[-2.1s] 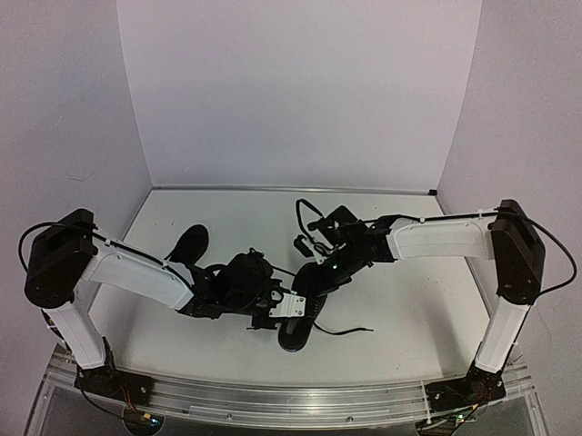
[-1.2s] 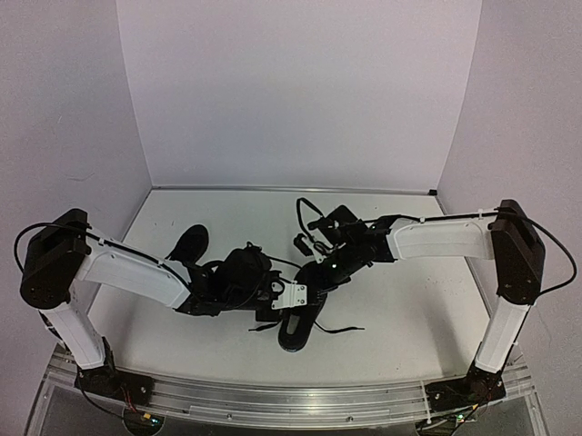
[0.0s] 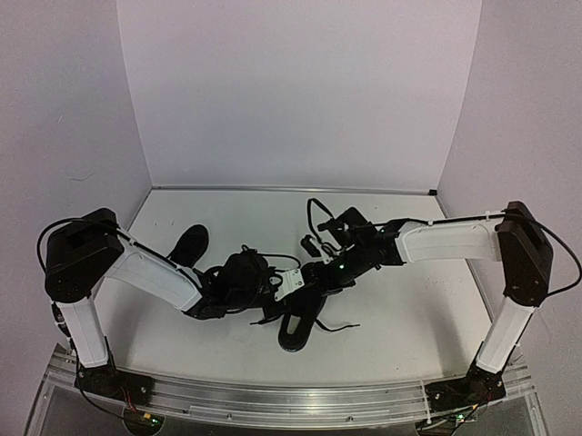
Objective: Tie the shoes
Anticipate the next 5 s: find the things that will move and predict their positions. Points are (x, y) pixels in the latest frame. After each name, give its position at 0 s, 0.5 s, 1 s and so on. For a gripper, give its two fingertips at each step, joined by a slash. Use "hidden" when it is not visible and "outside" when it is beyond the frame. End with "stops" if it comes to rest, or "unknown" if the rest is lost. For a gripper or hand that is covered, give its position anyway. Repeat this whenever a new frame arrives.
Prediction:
left gripper: (305, 295)/(308, 302) (305, 297)/(307, 302) (305, 298)/(306, 301) (305, 298)/(306, 301) (304, 298)/(306, 301) (303, 298)/(305, 301) (302, 299)/(304, 301) (299, 294)/(300, 296) (296, 289)/(297, 292) (294, 284)/(296, 288) (290, 280)/(294, 292)
right gripper: (305, 292)/(307, 295) (311, 279)/(317, 286) (315, 274)/(321, 282) (309, 286)/(314, 294) (306, 291)/(310, 298) (306, 293)/(309, 297) (306, 294)/(307, 296) (307, 293)/(309, 295) stops

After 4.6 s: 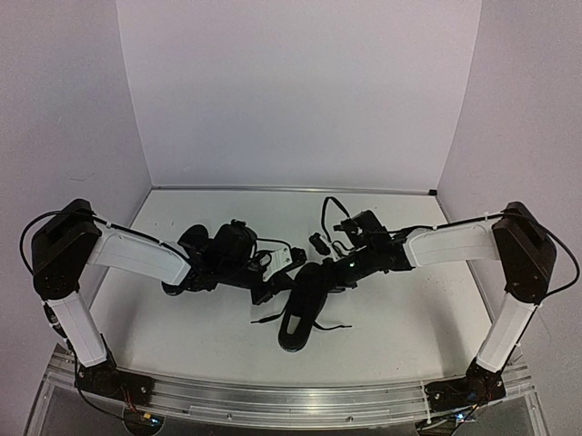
left gripper: (294, 282)/(296, 288) (289, 279)/(293, 293) (291, 277)/(296, 293) (296, 282)/(301, 296) (300, 290)/(303, 302) (307, 315)/(307, 319) (316, 322)/(316, 325) (324, 328)/(324, 331) (312, 313)/(314, 328) (279, 297)/(283, 319) (282, 321)/(285, 339)
right gripper: (310, 292)/(312, 293) (311, 291)/(313, 293) (311, 291)/(313, 292) (311, 290)/(313, 292) (311, 289)/(313, 291) (304, 286)/(306, 288) (298, 282)/(300, 284) (292, 278)/(294, 280) (291, 268)/(295, 273) (312, 266)/(314, 271) (329, 300)/(330, 305)

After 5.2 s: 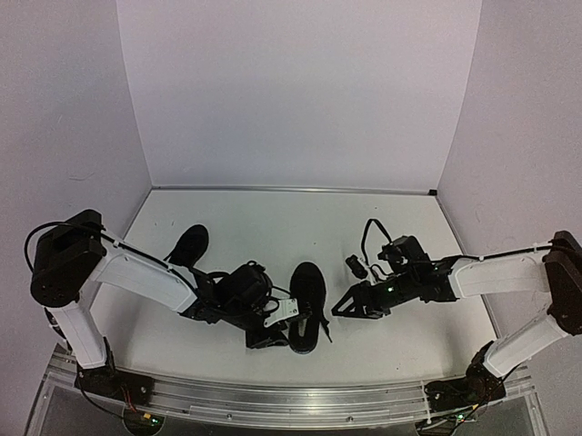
left gripper: (287, 326)/(290, 343) (289, 313)/(292, 331) (282, 288)/(287, 309) (286, 290)/(290, 304) (291, 292)/(293, 300) (293, 293)/(294, 296) (284, 293)/(285, 296) (280, 293)/(280, 297) (279, 291)/(281, 304) (279, 285)/(285, 302) (272, 269)/(285, 285)
right gripper: (332, 311)/(333, 315) (329, 314)/(330, 318) (324, 312)/(326, 315) (326, 312)/(328, 315) (329, 312)/(330, 314) (332, 312)/(332, 314) (335, 315)/(336, 317) (333, 317)/(335, 321) (324, 320)/(327, 329) (319, 317)/(323, 330) (318, 298)/(324, 317)

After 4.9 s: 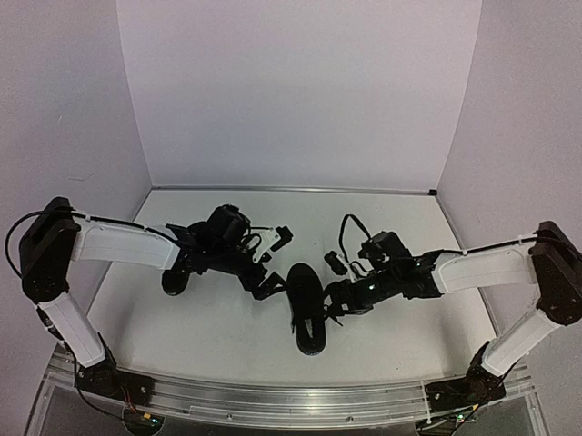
black shoe: (306, 308) (306, 308) (303, 307) (267, 278) (231, 262) (217, 262) (216, 262) (217, 263) stops
black shoelace: (311, 306) (311, 306) (307, 304) (271, 275) (233, 258) (220, 258) stops
left gripper: (275, 272)/(287, 287) (254, 255)/(268, 271) (236, 241)/(254, 257) (217, 223)/(238, 234) (196, 211)/(221, 219) (191, 213)/(216, 220) (189, 214)/(214, 221) (188, 214)/(213, 221) (188, 214)/(213, 221) (190, 214)/(213, 221) (194, 213)/(214, 223)
right gripper: (319, 296)/(324, 317) (311, 309)/(323, 320) (312, 312)/(324, 320) (279, 283)/(288, 292) (240, 266)/(248, 274) (226, 266)/(233, 274) (224, 268)/(231, 276) (225, 270)/(232, 278) (220, 261)/(229, 272) (222, 245)/(231, 262) (228, 232)/(236, 253)

